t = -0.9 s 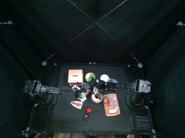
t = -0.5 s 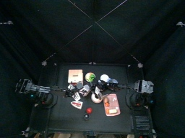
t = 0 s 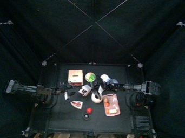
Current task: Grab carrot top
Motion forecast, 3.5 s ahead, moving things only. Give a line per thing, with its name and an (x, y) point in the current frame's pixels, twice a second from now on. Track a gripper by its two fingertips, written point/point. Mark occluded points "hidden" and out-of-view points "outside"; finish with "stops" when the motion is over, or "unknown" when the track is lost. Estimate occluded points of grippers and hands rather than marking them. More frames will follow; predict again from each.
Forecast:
robot's left gripper: (76, 88)/(77, 94) (77, 91)/(77, 97) (77, 93)/(76, 99) stops
robot's right gripper: (93, 90)/(93, 90) (102, 95)/(102, 95) (109, 103)/(109, 102) (108, 107)/(111, 104) (106, 107)/(110, 102) (105, 107)/(108, 102) stops

